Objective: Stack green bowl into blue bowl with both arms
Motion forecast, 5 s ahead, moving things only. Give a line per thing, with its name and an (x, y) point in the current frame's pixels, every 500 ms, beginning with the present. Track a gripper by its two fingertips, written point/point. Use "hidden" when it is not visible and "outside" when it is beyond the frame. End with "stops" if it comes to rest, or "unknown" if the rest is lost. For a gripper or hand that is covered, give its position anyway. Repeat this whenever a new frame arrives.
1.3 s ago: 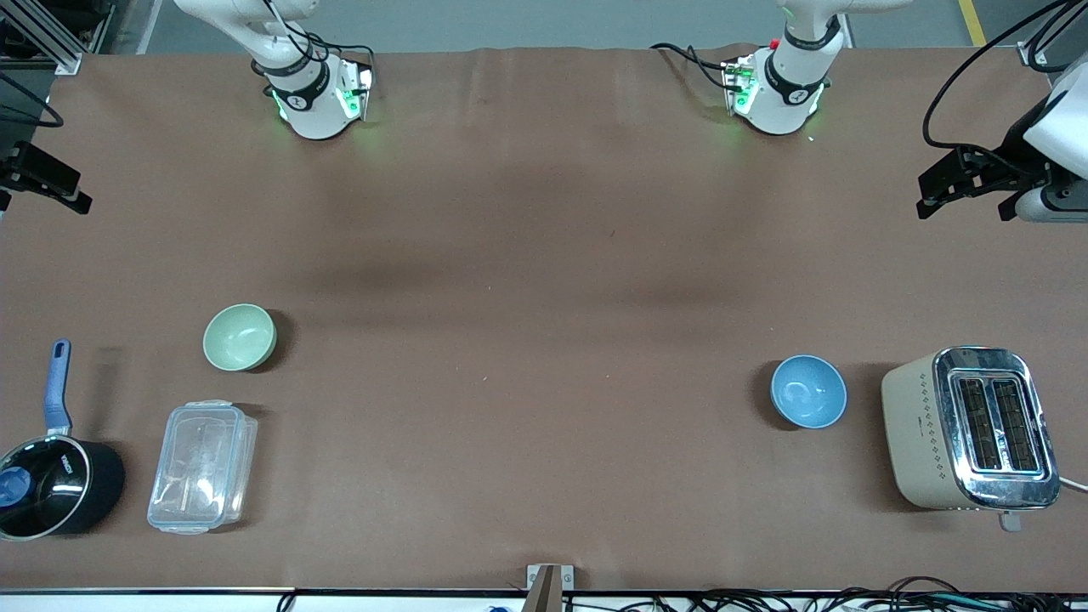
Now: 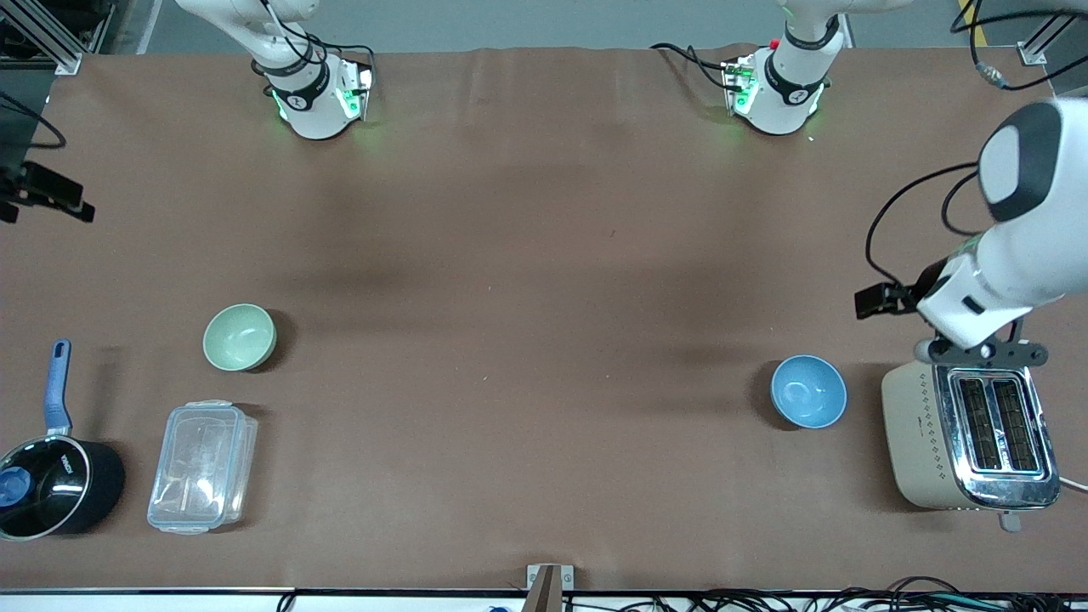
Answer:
green bowl: (240, 337) (240, 337) (240, 337) (240, 337) (233, 320) (233, 305) (249, 298) (266, 292) (281, 290) (321, 283) (377, 277)
blue bowl: (808, 391) (808, 391) (808, 391) (808, 391) (808, 391) (808, 391) (802, 388) (754, 372) (629, 336) (524, 308) (498, 303)
robot's left gripper: (860, 315)/(922, 318) (822, 362)/(877, 364) (803, 376)/(851, 377) (810, 378)/(854, 378) (810, 377)/(852, 377) (810, 378)/(849, 378) (820, 380)/(832, 380) (802, 379)/(805, 380) (655, 333)/(658, 333) (542, 298)/(544, 297) (521, 299)/(532, 297)
robot's right gripper: (21, 218)/(92, 217) (135, 290)/(187, 290) (172, 310)/(219, 311) (205, 330)/(236, 331) (220, 326)/(223, 326) (193, 301)/(196, 301) (220, 299)/(223, 300) (231, 292)/(234, 292) (237, 291)/(240, 292) (291, 282)/(294, 282) (347, 275)/(350, 275)

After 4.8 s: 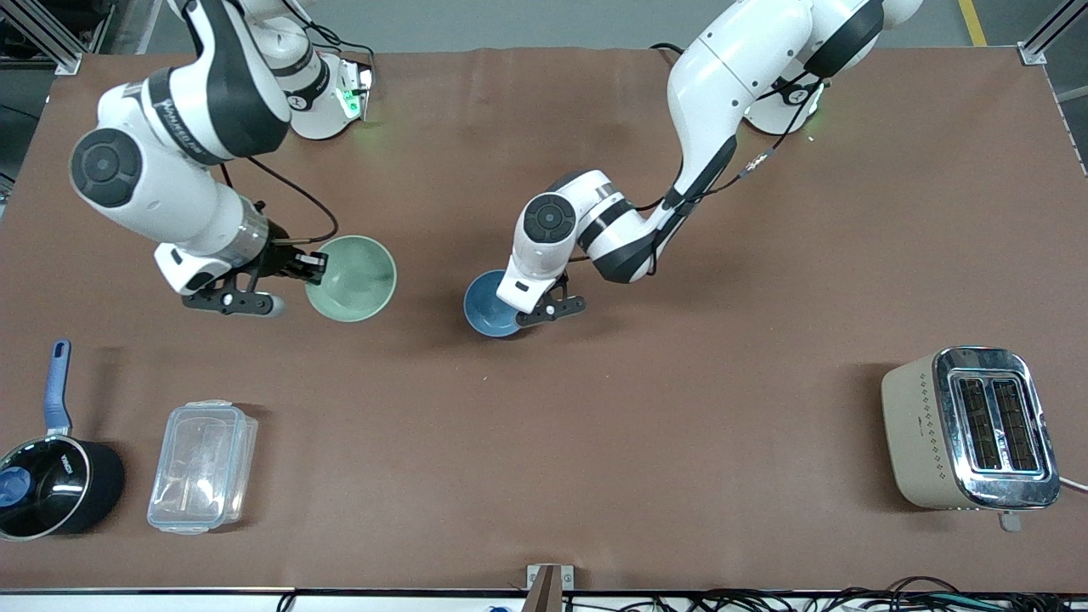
green bowl: (350, 279) (407, 275) (488, 275) (505, 284) (501, 291) (497, 298) stops
robot's left gripper: (526, 295)/(529, 294) (526, 325)/(555, 316) (681, 354)/(738, 339) (809, 358)/(874, 351) (912, 324)/(982, 314) (922, 280)/(1000, 278) (927, 227)/(1004, 230) (914, 212)/(989, 216) (882, 231)/(957, 238) (887, 227)/(962, 234) (898, 232)/(973, 237)
robot's right gripper: (317, 278)/(320, 278) (369, 275)/(372, 275) (456, 271)/(459, 271) (474, 279)/(476, 280) (467, 284)/(469, 285) (466, 287)/(470, 288) (423, 276)/(460, 287) (236, 244)/(292, 264) (20, 209)/(88, 223) (3, 198)/(76, 206) (11, 201)/(83, 208)

